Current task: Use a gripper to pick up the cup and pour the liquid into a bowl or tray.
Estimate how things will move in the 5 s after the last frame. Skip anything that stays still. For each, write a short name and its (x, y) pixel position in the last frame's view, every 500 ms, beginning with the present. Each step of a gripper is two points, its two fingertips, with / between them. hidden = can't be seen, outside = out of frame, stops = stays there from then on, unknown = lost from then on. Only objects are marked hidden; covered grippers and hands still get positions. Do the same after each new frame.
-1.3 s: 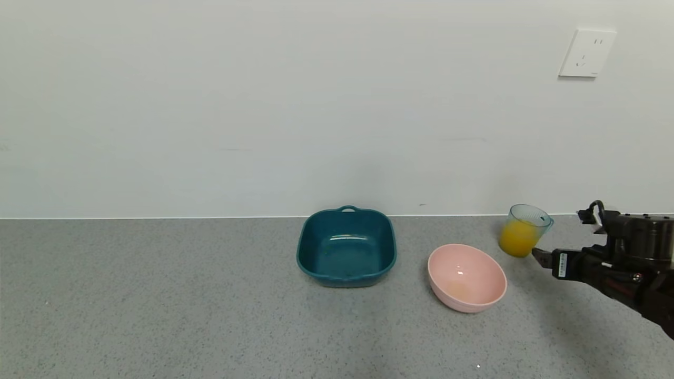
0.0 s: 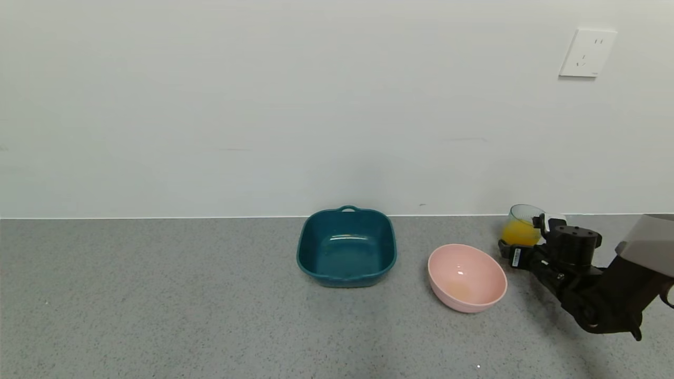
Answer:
translucent blue cup: (523, 231) (523, 231) (523, 231) (522, 229) (520, 227) (518, 226) (519, 224) (525, 217) (538, 215) (549, 222) (551, 226)
robot's right gripper: (504, 242)/(545, 247) (500, 240)/(539, 245) (496, 234)/(535, 240) (494, 231)/(531, 236) (495, 230)/(528, 235) (497, 230)/(526, 234) (499, 228)/(528, 233) (504, 222)/(535, 227) (512, 224)/(546, 226) (521, 234)/(558, 230) (526, 241)/(563, 232)

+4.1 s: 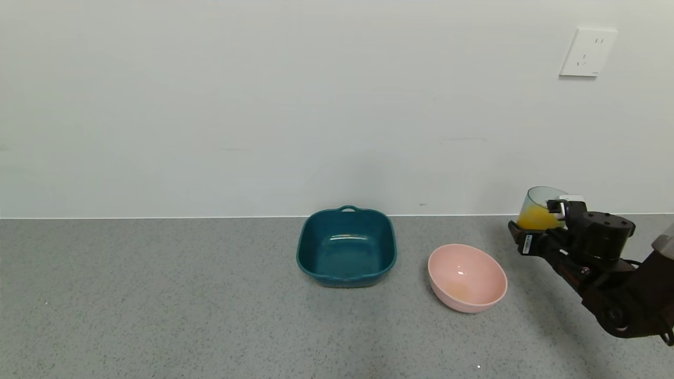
translucent blue cup: (542, 215) (551, 225) (551, 226) (548, 228) (540, 233) (534, 235) (528, 236) (525, 238) (523, 239) stops
robot's right gripper: (515, 224)/(549, 226) (523, 239)/(559, 233) (525, 242)/(562, 231) (523, 245)/(559, 231) (517, 250)/(551, 235) (514, 251)/(546, 234) (511, 254)/(541, 235) (511, 256)/(540, 235) (512, 258)/(540, 235) stops

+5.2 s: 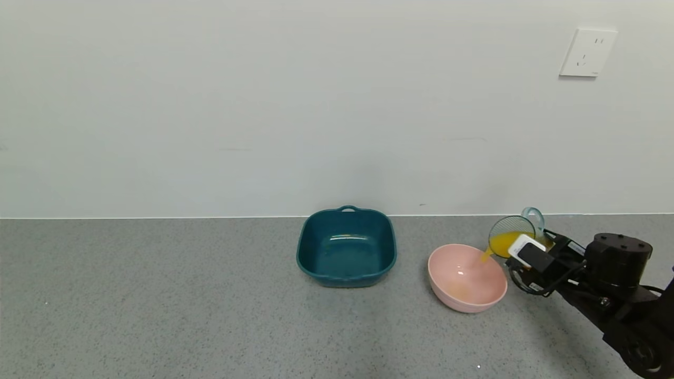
translucent blue cup: (520, 241) (519, 241) (517, 241) (515, 240) (513, 240) (511, 239) (508, 232) stops
robot's right gripper: (516, 259)/(540, 233) (519, 260)/(540, 232) (520, 261)/(538, 232) (520, 259)/(536, 230) (520, 258)/(534, 228) (518, 254)/(529, 223) (519, 241)/(527, 210) (523, 237)/(528, 205) (525, 235)/(525, 204) stops

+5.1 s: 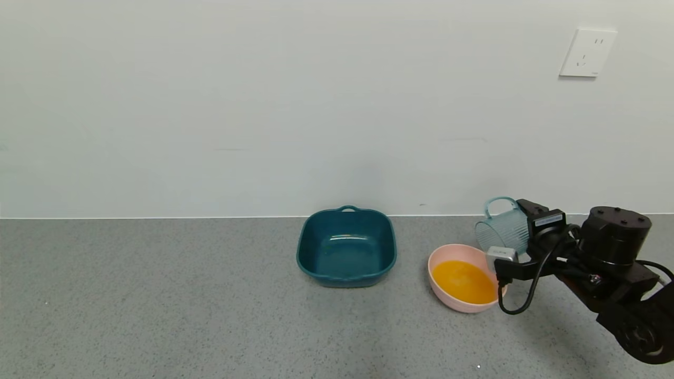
translucent blue cup: (503, 233) (505, 234) (513, 237) (524, 236) (532, 230) (552, 216) (552, 217) (538, 222) (531, 228) (529, 231) (529, 233)
robot's right gripper: (525, 235)/(521, 204) (525, 240)/(526, 208) (518, 256)/(537, 225) (509, 257)/(544, 238) (504, 243)/(543, 236) (524, 225)/(564, 226) (525, 225)/(560, 229) (514, 228)/(547, 232) (509, 233)/(540, 238) (507, 237)/(538, 241) (506, 238)/(538, 242)

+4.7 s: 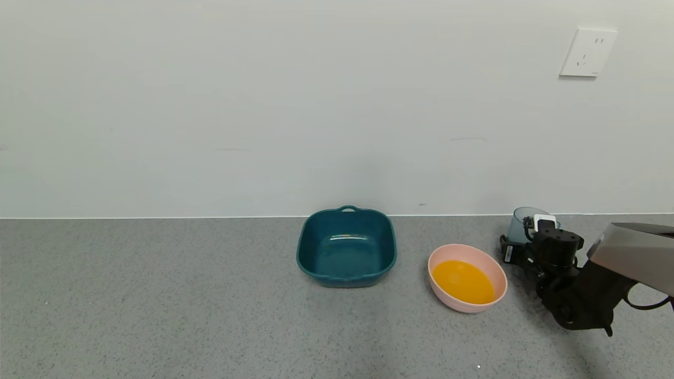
robot's right gripper: (507, 238)/(537, 242) (504, 238)/(540, 243) (504, 244)/(542, 249) (512, 246)/(553, 253) (531, 254)/(577, 260) (592, 280)/(656, 280) outside outside outside outside outside

